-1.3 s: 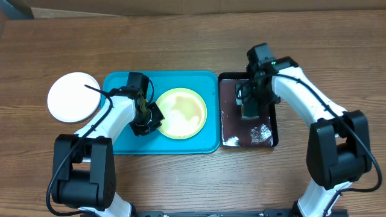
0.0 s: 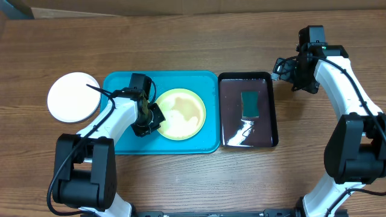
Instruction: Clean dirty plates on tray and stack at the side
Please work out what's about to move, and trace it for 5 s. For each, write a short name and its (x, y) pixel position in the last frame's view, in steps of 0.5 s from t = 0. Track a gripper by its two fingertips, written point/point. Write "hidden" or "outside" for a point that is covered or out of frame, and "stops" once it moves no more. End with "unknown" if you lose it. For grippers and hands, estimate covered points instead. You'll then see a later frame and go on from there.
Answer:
yellow plate: (180, 114) (181, 105) (183, 96) (189, 90) (210, 93) (231, 95) (243, 99) (251, 101) (255, 99) (251, 100) (246, 108)
robot's left gripper: (157, 127)/(157, 127) (154, 127)/(154, 127) (146, 102)/(146, 102) (165, 96)/(166, 96) (191, 96)/(191, 96) (202, 92)/(202, 92) (221, 94)/(221, 94) (232, 99)/(232, 99) (237, 95)/(237, 95) (236, 95)/(236, 95) (229, 108)/(229, 108)

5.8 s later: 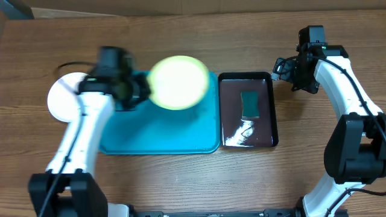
yellow plate: (179, 83) (84, 91) (80, 93) (76, 96) stops
robot's left gripper: (147, 92)/(147, 92) (62, 113)/(62, 113) (48, 115)/(48, 115) (44, 118)/(56, 99) (83, 97)/(102, 80) (99, 92)/(119, 77) stops
robot's right gripper: (276, 77)/(303, 86) (276, 77)/(303, 86) (276, 77)/(303, 86) (276, 77)/(303, 86) (276, 77)/(303, 86) (276, 77)/(303, 86) (276, 77)/(303, 86) (276, 77)/(303, 86) (276, 77)/(303, 86) (276, 77)/(303, 86) (272, 57)/(304, 64)

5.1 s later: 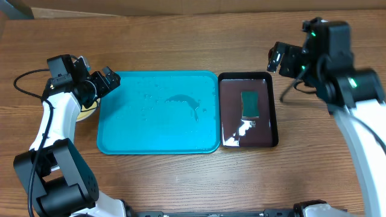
robot's left gripper: (99, 92)/(119, 77) (99, 92)/(119, 77) (99, 92)/(119, 77) (99, 92)/(119, 77) (99, 92)/(119, 77) (99, 92)/(119, 77) (99, 92)/(119, 77) (99, 92)/(119, 77) (99, 92)/(119, 77) (110, 87)/(132, 75) (131, 65)/(160, 61)
robot's right gripper: (272, 55)/(306, 61) (313, 66)/(359, 64) (304, 115)/(350, 102) (287, 122)/(326, 111) (278, 122)/(313, 112) (273, 127)/(305, 119) (277, 124)/(310, 119) stops

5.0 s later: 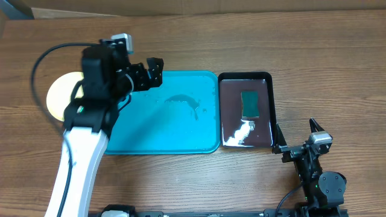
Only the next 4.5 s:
robot's left gripper: (131, 65)/(160, 61) (91, 96)/(130, 95) (61, 122)/(105, 123) (83, 119)/(120, 121) (98, 119)/(131, 118) (106, 130)/(135, 125) stops

